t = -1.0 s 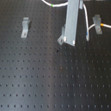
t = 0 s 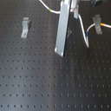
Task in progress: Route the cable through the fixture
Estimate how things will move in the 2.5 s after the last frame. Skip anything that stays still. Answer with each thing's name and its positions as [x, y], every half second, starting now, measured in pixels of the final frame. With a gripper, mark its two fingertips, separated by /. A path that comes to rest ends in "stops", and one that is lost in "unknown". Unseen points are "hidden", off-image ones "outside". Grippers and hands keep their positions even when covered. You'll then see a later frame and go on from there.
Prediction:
white cable with colored bands: [81, 20] [76, 25] [75, 27] [74, 27] [74, 27] [74, 26]
robot gripper: [76, 18]/[75, 16] [69, 19]/[68, 17] [66, 20]/[66, 18] [65, 21]/[64, 19] [63, 22]/[62, 20] [61, 23]/[60, 21]

